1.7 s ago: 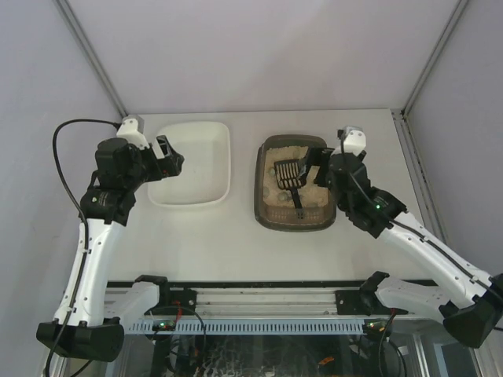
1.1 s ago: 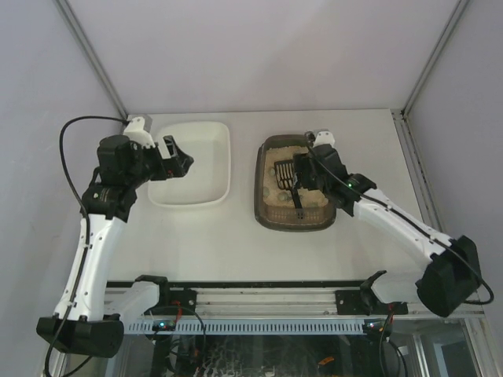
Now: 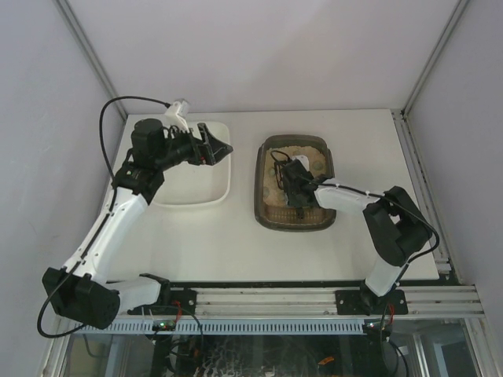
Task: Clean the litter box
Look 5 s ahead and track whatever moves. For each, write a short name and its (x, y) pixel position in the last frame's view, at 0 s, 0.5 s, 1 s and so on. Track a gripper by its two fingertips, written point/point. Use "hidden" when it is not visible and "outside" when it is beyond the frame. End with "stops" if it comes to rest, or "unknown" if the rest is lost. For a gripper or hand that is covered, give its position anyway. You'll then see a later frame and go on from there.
black slotted litter scoop: (290, 182) (296, 174) (296, 171) (286, 173) (282, 172) (278, 176) (283, 175) (284, 170) (284, 165) (284, 166) (297, 169)
robot's left gripper: (213, 145)/(232, 147) (213, 144)/(233, 146) (223, 153)/(241, 151) (251, 160)/(268, 156) (257, 158)/(274, 155) (268, 164)/(270, 163) (277, 161)/(277, 161) (277, 154)/(278, 154) (277, 150)/(278, 151) (276, 151)/(277, 151) (241, 144)/(261, 135)
robot's right gripper: (292, 202)/(303, 201) (303, 195)/(305, 195) (300, 190)/(303, 190) (292, 194)/(295, 194) (289, 193)/(292, 192) (284, 197)/(286, 196) (277, 198)/(297, 195) (286, 193)/(294, 196) (278, 195)/(283, 197) (279, 195)/(280, 196) (301, 195)/(304, 196)

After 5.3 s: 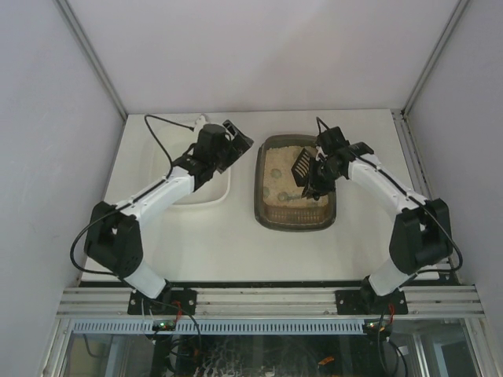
black slotted litter scoop: (307, 171) (297, 175) (289, 175) (288, 176) (292, 174) (299, 171) (307, 170) (306, 172) (293, 179) (289, 175) (275, 172)
small grey litter clump: (275, 173) (275, 173) (274, 173) (275, 174) (278, 172) (284, 165) (294, 166) (296, 171) (296, 174) (290, 167) (265, 175)
robot's left gripper: (234, 158)/(252, 141) (247, 177)/(263, 159) (247, 176)/(263, 158) (245, 175)/(260, 157) (223, 159)/(240, 142) (188, 158)/(210, 147) (173, 170)/(196, 161) (170, 170)/(194, 161) (172, 175)/(194, 168) (163, 172)/(185, 164) (125, 155)/(154, 149)
robot's right gripper: (304, 196)/(306, 197) (298, 198)/(300, 198) (290, 197)/(292, 197) (284, 194)/(286, 195) (298, 201)/(300, 202) (296, 205)/(297, 207) (298, 197)/(299, 198) (296, 196)/(296, 197) (292, 200)/(292, 201) (287, 200)/(287, 201) (272, 205)/(273, 205)

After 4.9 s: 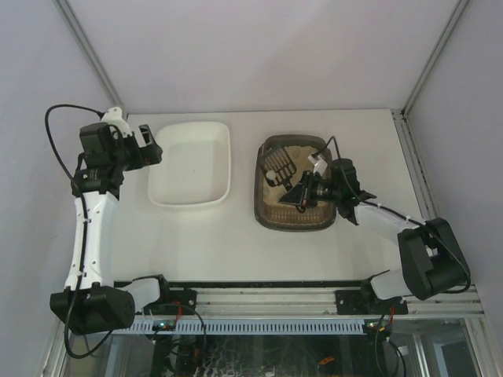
black slotted litter scoop: (281, 173) (227, 167) (192, 174) (219, 161) (290, 168) (301, 171) (303, 159) (300, 158) (297, 158) (296, 158) (302, 161)
small grey litter clump: (271, 175) (226, 174) hidden (196, 196) stops
robot's left gripper: (132, 155)/(160, 149) (94, 176)/(121, 164) (102, 186)/(127, 174) (114, 182)/(139, 172) (195, 105)/(215, 112) (251, 114)/(267, 118) (273, 121)/(287, 122) (274, 127)/(288, 127) (277, 134)/(290, 134) stops
robot's right gripper: (279, 201)/(280, 201) (231, 190)/(233, 190) (215, 195)/(217, 193) (238, 185)/(241, 184) (282, 201)/(285, 202) (292, 190)/(293, 192) (291, 174)/(293, 177) (292, 177)/(294, 179) (286, 174)/(288, 176) (280, 175)/(281, 177) (286, 178)/(287, 180)

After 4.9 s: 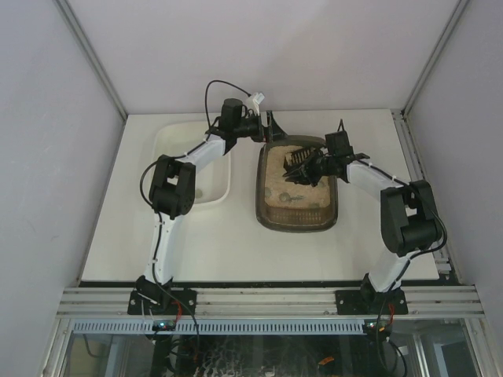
black slotted litter scoop: (301, 162) (304, 160) (303, 157) (300, 161) (302, 164) (302, 167) (301, 176) (303, 180) (312, 180) (310, 183) (308, 176)
small grey litter clump: hidden hidden hidden (292, 156) (293, 157) (291, 161) (291, 172) (291, 175) (301, 177) (304, 186) (302, 178)
robot's left gripper: (276, 137)/(289, 138) (277, 137)/(289, 138) (277, 137)/(289, 137) (277, 138)/(289, 137) (278, 140)/(289, 140) (277, 141)/(289, 140) (275, 142)/(286, 140) (257, 147)/(271, 148) (204, 157)/(221, 163) (182, 175)/(204, 181) (179, 179)/(201, 184)
robot's right gripper: (285, 177)/(286, 179) (288, 177)/(289, 179) (286, 171)/(287, 173) (281, 173)/(282, 175) (287, 178)/(288, 180) (288, 181)/(290, 183) (291, 194)/(292, 196) (294, 207)/(295, 208) (301, 209)/(302, 210) (299, 209)/(299, 210) (296, 200)/(296, 202)

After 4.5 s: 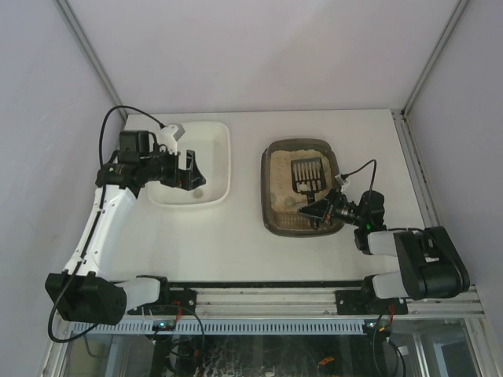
black slotted litter scoop: (310, 183) (308, 176) (307, 169) (280, 140) (219, 139) (192, 162) (209, 149) (281, 169) (303, 179) (309, 176) (310, 171)
small grey litter clump: (304, 187) (302, 179) (300, 170) (270, 143) (211, 144) (195, 192) (168, 196) (165, 194) (168, 187) stops
robot's left gripper: (183, 174)/(205, 180) (179, 179)/(202, 185) (158, 167)/(179, 166) (137, 158)/(159, 155) (111, 175)/(134, 162) (88, 197)/(113, 179) (99, 191)/(126, 177) (135, 162)/(163, 156) (148, 160)/(175, 155) (151, 164)/(177, 159) (154, 166)/(179, 162)
robot's right gripper: (299, 209)/(299, 210) (297, 200)/(297, 201) (293, 192)/(293, 194) (272, 173)/(272, 174) (217, 170)/(219, 170) (211, 186)/(214, 184) (231, 178)/(233, 176) (299, 190)/(302, 190) (316, 207)/(319, 207) (323, 206)/(325, 206) (323, 200)/(326, 199)

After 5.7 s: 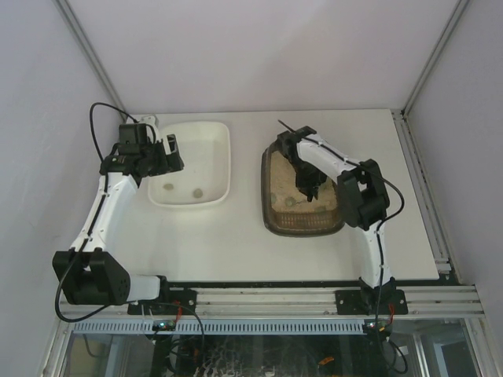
black slotted litter scoop: (310, 167) (310, 170) (314, 175) (317, 176) (317, 178) (318, 180) (315, 179) (313, 176) (307, 177) (307, 175) (297, 177)
small grey litter clump: hidden hidden hidden hidden hidden (311, 174) (308, 175) (304, 174) (303, 178) (300, 178) (290, 179)
robot's left gripper: (158, 169)/(182, 164) (157, 169)/(182, 164) (159, 169)/(183, 165) (156, 171)/(182, 168) (161, 173)/(186, 172) (169, 192)/(192, 198) (168, 209)/(190, 220) stops
robot's right gripper: (315, 198)/(317, 198) (306, 199)/(309, 200) (304, 204)/(306, 205) (303, 203)/(305, 205) (301, 206)/(303, 208) (305, 212)/(306, 214) (300, 206)/(301, 208) (297, 203)/(298, 204) (291, 204)/(291, 205) (289, 202)/(289, 203) (284, 200)/(284, 202)

